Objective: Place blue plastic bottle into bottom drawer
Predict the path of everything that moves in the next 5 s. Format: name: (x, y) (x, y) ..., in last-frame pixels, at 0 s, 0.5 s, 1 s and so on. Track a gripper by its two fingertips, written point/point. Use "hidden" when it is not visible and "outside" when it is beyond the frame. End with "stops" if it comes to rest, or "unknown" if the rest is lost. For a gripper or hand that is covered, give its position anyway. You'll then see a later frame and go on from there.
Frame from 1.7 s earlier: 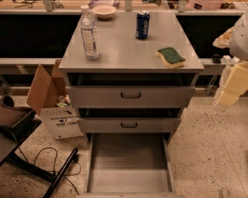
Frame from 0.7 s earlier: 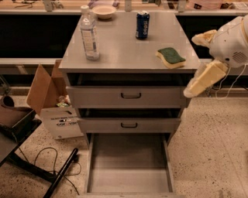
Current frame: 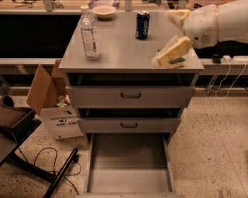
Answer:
robot gripper: (155, 62)/(167, 14) (145, 55)/(158, 9) (132, 47)/(145, 7) (118, 41)/(133, 9) (107, 41)/(122, 16) (95, 43)/(110, 19) (84, 44)/(97, 22) (76, 45)/(87, 24) (76, 43)/(84, 26) (76, 41)/(82, 29) (81, 36)/(85, 25)

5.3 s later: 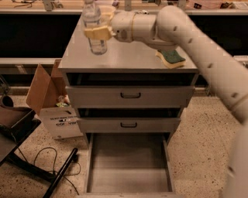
clear plastic water bottle: (95, 26) (103, 47) (109, 85) (109, 101) (110, 116) (112, 128) (117, 133) (127, 141) (131, 149) (127, 155) (124, 160)
robot gripper: (85, 32)/(90, 20) (92, 54)/(99, 40) (98, 90)/(105, 79) (99, 105)/(106, 94) (100, 119)/(107, 109) (103, 131)/(109, 121) (109, 136)/(116, 126) (119, 144)/(125, 134) (123, 152)/(129, 143) (121, 159)/(125, 149) (119, 164)/(122, 154)

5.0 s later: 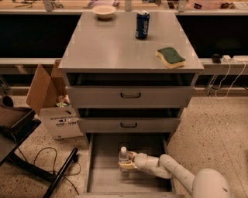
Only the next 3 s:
clear plastic water bottle: (124, 160) (125, 158) (128, 155) (128, 155) (128, 154) (128, 155) (127, 159)
robot gripper: (119, 164)/(122, 154) (120, 162)/(123, 152) (123, 159)/(126, 150) (123, 159)/(126, 149) (123, 158)/(126, 149) (123, 161)/(128, 146) (124, 168)/(132, 141)

